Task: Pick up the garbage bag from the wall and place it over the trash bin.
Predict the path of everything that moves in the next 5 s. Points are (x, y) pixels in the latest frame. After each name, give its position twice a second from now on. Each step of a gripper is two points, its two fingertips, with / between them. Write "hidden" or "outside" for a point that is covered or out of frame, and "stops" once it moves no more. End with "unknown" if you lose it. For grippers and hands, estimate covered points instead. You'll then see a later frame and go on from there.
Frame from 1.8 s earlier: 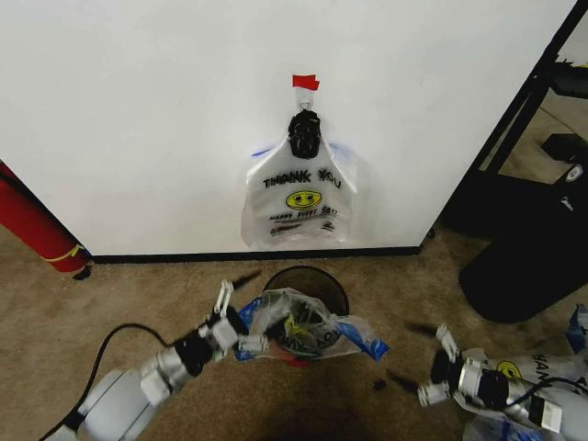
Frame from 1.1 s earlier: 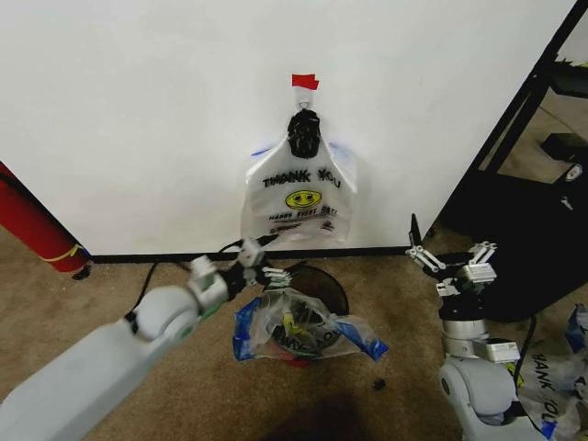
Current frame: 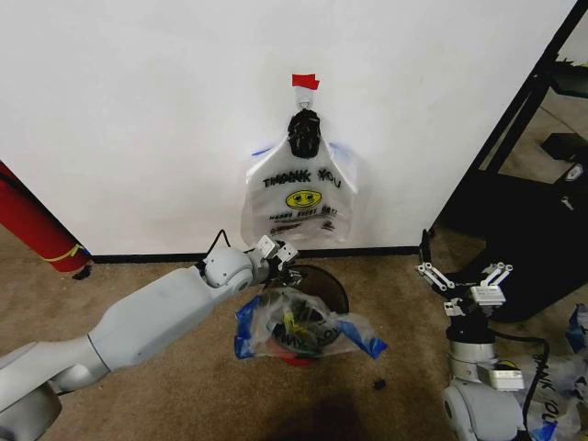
clear smiley plastic bag with blue handles: (304, 325) (333, 326) (324, 315) (318, 309) (321, 325) (323, 334) (323, 335) (323, 336) (323, 336) (320, 335) (314, 332)
red trash bin with black rim: (304, 313) (314, 314) (304, 316) (296, 319) (297, 328) (302, 331) stops
robot's left gripper: (295, 262)/(305, 272) (288, 280)/(289, 281) (250, 283)/(251, 283) (258, 310)/(259, 310) (258, 317)/(260, 316) (250, 284)/(271, 282) (307, 293)/(342, 312) (307, 290)/(334, 308) (313, 302)/(323, 308) (299, 302)/(299, 302) (288, 305)/(288, 305)
robot's right gripper: (481, 233)/(427, 236) (478, 232)/(424, 236) (472, 233)/(418, 240) (472, 236)/(416, 244) (472, 243)/(416, 250) (464, 242)/(410, 250) (427, 256)/(385, 276) (393, 278)/(361, 308) (392, 285)/(362, 314) (379, 301)/(350, 322) (356, 306)/(330, 317)

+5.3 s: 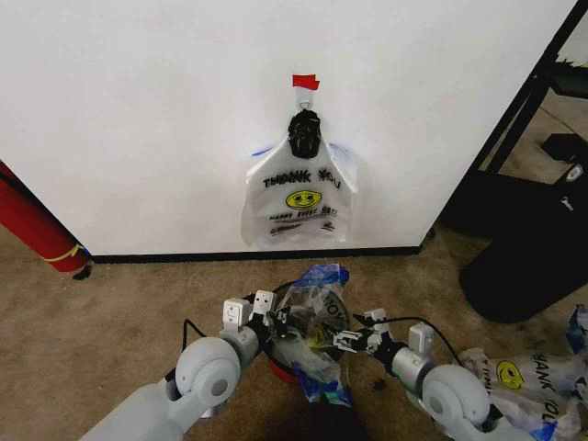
clear smiley plastic bag with blue handles: (314, 333) (313, 333) (316, 337) (322, 338) (321, 339) (327, 338) (328, 336) (329, 335) (329, 334) (330, 332) (332, 321)
red trash bin with black rim: (304, 331) (304, 331) (308, 332) (325, 327) (324, 326) (333, 322) stops
robot's left gripper: (289, 308)/(289, 308) (290, 307)/(291, 307) (288, 312)/(288, 312) (274, 308)/(274, 308) (276, 293)/(280, 294) (262, 284)/(282, 302) (283, 286)/(309, 319) (294, 281)/(316, 309) (306, 294)/(321, 318) (316, 304)/(318, 307) (300, 261)/(300, 261)
robot's right gripper: (350, 317)/(324, 325) (342, 313)/(327, 314) (343, 317)/(341, 317) (363, 307)/(363, 307) (360, 305)/(360, 305) (369, 298)/(369, 298) (370, 289)/(369, 289) (362, 290)/(362, 290) (363, 288)/(363, 288) (363, 287)/(363, 287) (362, 281)/(362, 281)

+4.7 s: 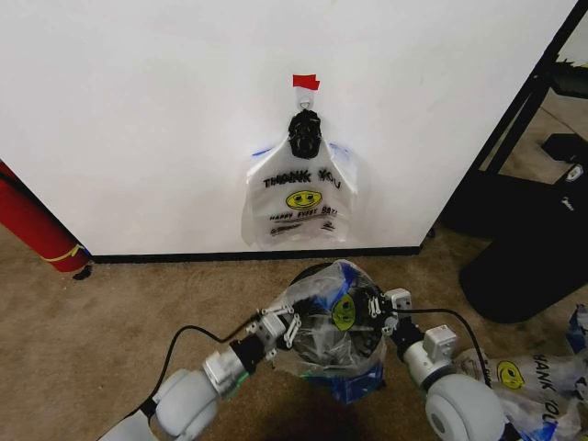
clear smiley plastic bag with blue handles: (331, 330) (333, 315) (339, 305) (345, 294) (349, 287) (348, 286) (346, 284) (344, 282) (339, 284) stops
red trash bin with black rim: (334, 318) (337, 321) (342, 305) (347, 290) (350, 280) (349, 279) (348, 278) (348, 280) (344, 283) (348, 281) (347, 287)
robot's left gripper: (314, 295)/(314, 295) (286, 251)/(286, 251) (279, 269)/(279, 269) (258, 272)/(269, 275) (275, 311)/(302, 325) (293, 314)/(318, 325) (305, 315)/(314, 319) (294, 318)/(294, 318) (282, 330)/(283, 331) (282, 318)/(288, 322) (261, 274)/(283, 291)
robot's right gripper: (364, 283)/(364, 283) (365, 279)/(364, 279) (366, 272)/(365, 272) (376, 284)/(375, 284) (391, 276)/(391, 276) (387, 275)/(387, 275) (386, 274)/(386, 274) (389, 274)/(389, 274) (382, 280)/(382, 280) (388, 268)/(387, 268) (380, 274)/(380, 274)

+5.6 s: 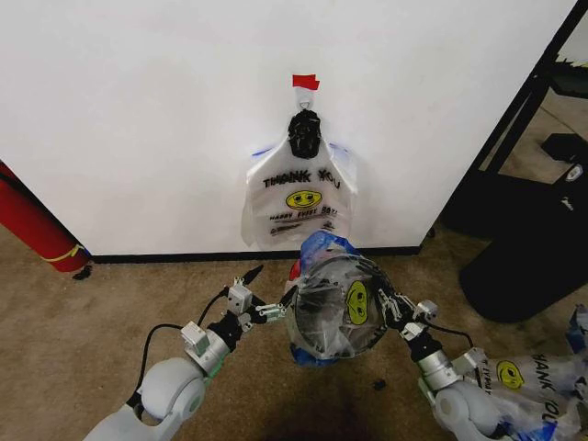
clear smiley plastic bag with blue handles: (336, 300) (335, 306) (334, 313) (334, 309) (320, 291) (309, 283) (305, 286) (299, 290) (289, 292) (280, 293) (275, 298)
red trash bin with black rim: (337, 304) (338, 311) (339, 318) (338, 314) (324, 296) (314, 288) (311, 291) (304, 295) (295, 297) (287, 298) (283, 302)
robot's left gripper: (263, 268)/(294, 287) (253, 267)/(283, 285) (251, 274)/(280, 292) (238, 270)/(269, 285) (294, 291)/(323, 302) (307, 302)/(315, 302) (312, 307)/(312, 307) (312, 302)/(312, 302) (302, 284)/(302, 284) (294, 280)/(294, 280) (279, 267)/(279, 267)
robot's right gripper: (377, 278)/(376, 278) (380, 283)/(380, 283) (383, 286)/(382, 286) (384, 287)/(383, 287) (360, 281)/(359, 281) (355, 271)/(354, 271) (347, 277)/(347, 277) (349, 273)/(348, 273) (345, 269)/(344, 269) (327, 275)/(327, 275) (320, 284)/(319, 284)

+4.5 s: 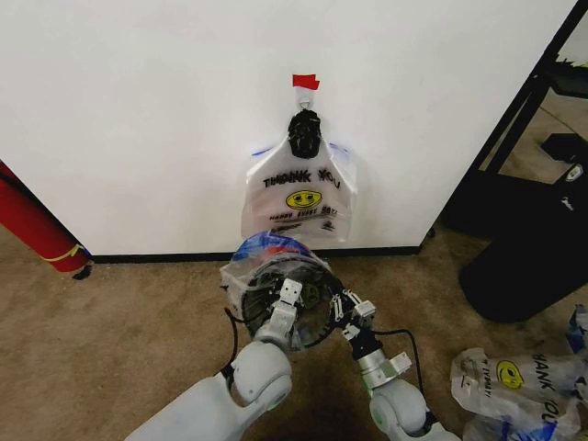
clear smiley plastic bag with blue handles: (280, 293) (275, 298) (270, 304) (269, 298) (272, 284) (266, 288) (266, 295) (267, 304) (285, 287) (277, 300) (266, 311)
red trash bin with black rim: (287, 298) (283, 302) (279, 307) (278, 299) (279, 282) (275, 283) (274, 290) (274, 300) (290, 288) (282, 300) (270, 308)
robot's left gripper: (294, 280)/(294, 280) (279, 267)/(279, 267) (277, 265)/(277, 265) (298, 288)/(298, 288) (290, 305)/(290, 305) (279, 295)/(279, 295) (278, 282)/(278, 282) (273, 268)/(273, 268) (299, 291)/(299, 291) (285, 275)/(285, 275) (278, 273)/(279, 273)
robot's right gripper: (327, 275)/(327, 275) (320, 284)/(319, 284) (311, 293)/(311, 293) (322, 272)/(321, 273) (316, 269)/(316, 269) (312, 270)/(311, 270) (306, 277)/(306, 278) (312, 281)/(311, 281) (329, 271)/(329, 271) (321, 282)/(321, 282) (304, 293)/(304, 293)

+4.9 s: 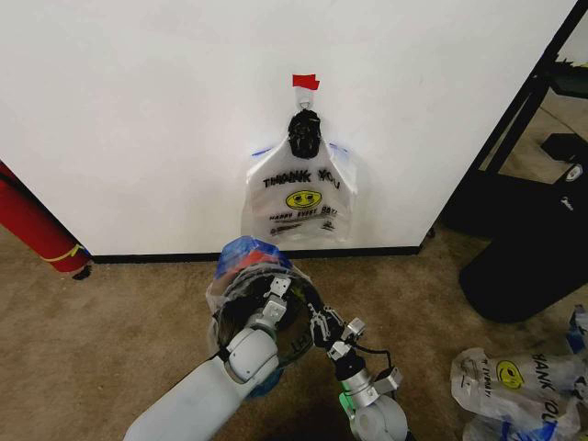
clear smiley plastic bag with blue handles: (265, 312) (272, 304) (296, 277) (304, 298) (306, 305) (306, 308) (303, 317) (302, 326) (304, 326) (306, 324) (305, 330)
red trash bin with black rim: (269, 310) (275, 301) (298, 277) (307, 294) (309, 298) (309, 300) (306, 309) (302, 326) (305, 325) (309, 319) (308, 321)
robot's left gripper: (279, 271)/(279, 271) (282, 278)/(282, 278) (287, 285)/(287, 285) (273, 246)/(290, 258) (247, 245)/(280, 267) (239, 242)/(273, 265) (225, 235)/(257, 256) (248, 229)/(276, 253) (234, 230)/(261, 255) (252, 233)/(277, 263) (280, 246)/(294, 283)
robot's right gripper: (306, 292)/(306, 292) (309, 285)/(309, 285) (337, 266)/(336, 266) (348, 279)/(348, 280) (349, 283)/(349, 283) (346, 283)/(346, 283) (347, 287)/(346, 287) (339, 297)/(339, 297) (338, 297)/(337, 297) (338, 297)/(338, 297) (332, 300)/(332, 300)

